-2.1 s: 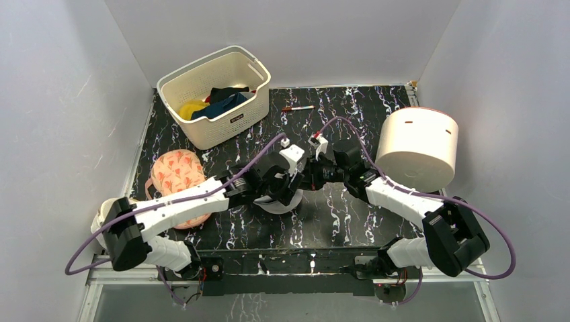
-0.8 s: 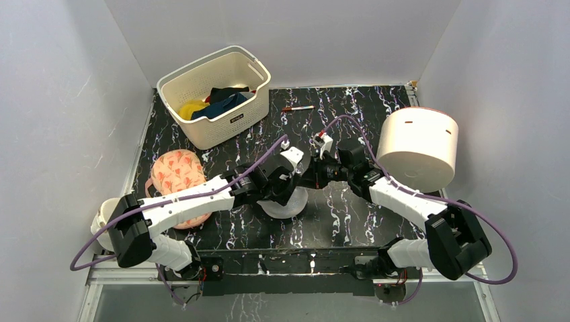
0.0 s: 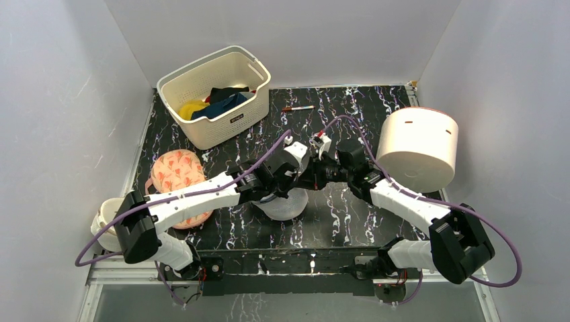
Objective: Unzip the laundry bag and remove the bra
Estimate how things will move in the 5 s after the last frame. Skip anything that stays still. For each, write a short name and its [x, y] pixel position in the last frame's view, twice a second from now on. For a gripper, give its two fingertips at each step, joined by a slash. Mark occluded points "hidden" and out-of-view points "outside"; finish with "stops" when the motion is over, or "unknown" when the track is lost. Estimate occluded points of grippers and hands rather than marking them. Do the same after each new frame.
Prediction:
robot's left gripper: [286, 183]/[287, 184] [282, 179]/[282, 179] [271, 177]/[285, 186] [283, 176]/[295, 183] [284, 178]/[284, 179] [283, 165]/[283, 165] [280, 173]/[294, 184] [287, 169]/[301, 177] [287, 178]/[293, 181] [284, 175]/[284, 175] [268, 173]/[268, 173]
robot's right gripper: [293, 184]/[293, 184] [297, 175]/[297, 175] [295, 175]/[295, 175] [292, 178]/[292, 178] [295, 177]/[295, 177] [297, 162]/[297, 162] [294, 171]/[294, 171] [295, 175]/[295, 175] [294, 176]/[294, 176] [295, 175]/[295, 175] [299, 169]/[299, 169]

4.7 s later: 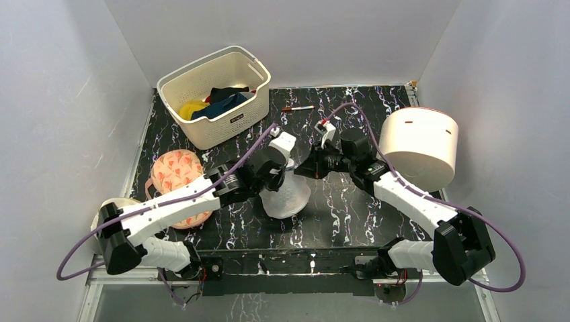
white mesh laundry bag: [285, 190] [282, 194] [281, 195] [281, 195] [281, 195] [281, 196] [283, 197] [285, 199] [286, 200] [296, 202] [293, 201]
robot's left gripper: [277, 172]/[277, 172] [268, 176]/[268, 176] [269, 169]/[287, 182] [283, 174]/[289, 178] [282, 176]/[282, 176] [272, 175]/[272, 175] [271, 181]/[271, 181] [279, 179]/[287, 185] [269, 163]/[293, 174] [259, 165]/[281, 172] [244, 165]/[269, 170]
robot's right gripper: [295, 171]/[295, 171] [298, 170]/[298, 170] [290, 171]/[290, 171] [290, 174]/[290, 174] [290, 174]/[290, 174] [295, 170]/[295, 170] [294, 171]/[294, 171] [302, 172]/[307, 169] [313, 173]/[329, 167] [295, 183]/[310, 168] [266, 217]/[274, 194]

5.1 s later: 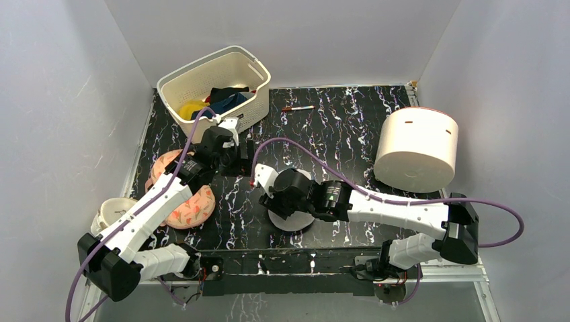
white mesh laundry bag: [292, 201] [291, 200] [291, 200] [293, 195] [294, 189] [294, 188] [295, 187] [293, 189] [292, 191] stops
black bra: hidden hidden hidden hidden [293, 190] [289, 188] [283, 186] [276, 186] stops
robot's left gripper: [232, 165]/[258, 167] [232, 165]/[257, 166] [231, 166]/[256, 167] [248, 178]/[270, 177] [264, 189]/[279, 187] [275, 173]/[275, 173] [267, 174]/[267, 174] [256, 178]/[256, 178] [255, 180]/[255, 181] [256, 167]/[275, 172] [286, 187]/[297, 193]
robot's right gripper: [271, 206]/[276, 196] [274, 206]/[279, 198] [275, 199]/[275, 199] [292, 158]/[292, 158] [299, 151]/[299, 151] [331, 149]/[331, 149] [321, 168]/[342, 165] [321, 182]/[344, 181] [315, 186]/[333, 185] [307, 198]/[316, 198] [307, 197]/[315, 197]

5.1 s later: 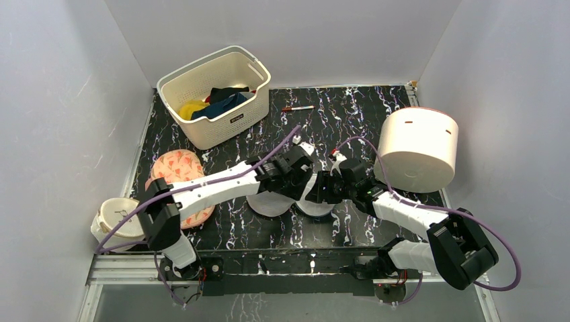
black bra: [278, 185] [278, 185] [278, 185] [278, 185] [279, 184] [279, 182] [283, 175] [288, 159] [283, 118] [263, 76] [232, 52]
robot's left gripper: [286, 187]/[297, 192] [287, 186]/[297, 191] [287, 181]/[298, 186] [286, 185]/[295, 189] [290, 189]/[290, 189] [289, 178]/[289, 178] [283, 162]/[283, 162] [291, 149]/[291, 149] [292, 126]/[292, 126] [279, 70]/[279, 70] [240, 20]/[240, 20]
robot's right gripper: [307, 197]/[315, 197] [307, 198]/[315, 198] [307, 199]/[314, 199] [307, 201]/[314, 200] [306, 201]/[314, 200] [306, 200]/[314, 200] [306, 199]/[313, 198] [306, 197]/[314, 197] [306, 196]/[315, 196] [302, 185]/[318, 183] [302, 186]/[321, 183]

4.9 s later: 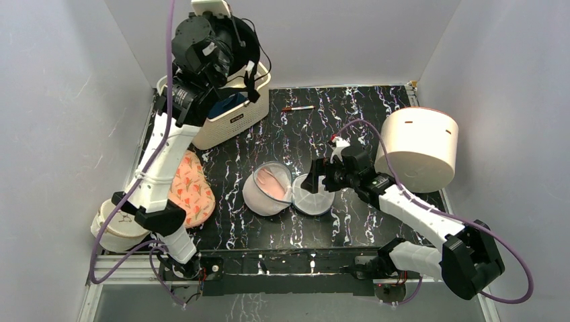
black bra: [240, 52] [211, 52] [199, 82] [210, 95] stops
robot's left gripper: [228, 13]/[228, 13] [197, 18]/[197, 18] [192, 61]/[192, 61] [194, 97]/[208, 89] [233, 109]/[254, 104] [282, 164]/[298, 167] [280, 185]/[284, 186] [269, 202]/[275, 203] [269, 195]/[284, 199] [272, 196]/[279, 199] [277, 196]/[277, 196]
robot's right gripper: [302, 185]/[321, 181] [299, 175]/[319, 170] [298, 176]/[318, 172] [299, 186]/[318, 185] [298, 186]/[317, 184] [306, 193]/[320, 193] [317, 194]/[333, 196] stops

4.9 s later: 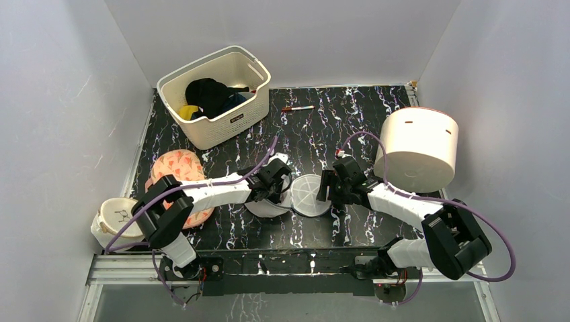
white mesh laundry bag: [287, 195] [288, 193] [292, 194] [296, 195] stops
pale pink bra: [270, 196] [272, 192] [275, 190] [278, 189] [281, 189] [283, 185] [291, 174] [285, 148] [270, 119] [239, 90] [217, 73]
robot's left gripper: [276, 197]/[277, 197] [279, 189]/[280, 189] [280, 185]/[281, 186] [282, 190]/[283, 190] [285, 192]/[285, 192] [289, 183]/[290, 183] [293, 169]/[293, 170] [287, 151]/[287, 152] [266, 109]/[267, 109] [247, 89]/[248, 89] [219, 66]/[219, 66]
robot's right gripper: [319, 197]/[332, 199] [319, 197]/[332, 199] [316, 197]/[334, 198] [310, 191]/[328, 190] [302, 194]/[318, 194] [302, 193]/[318, 194] [304, 194]/[320, 195] [304, 195]/[320, 195] [306, 196]/[323, 196] stops

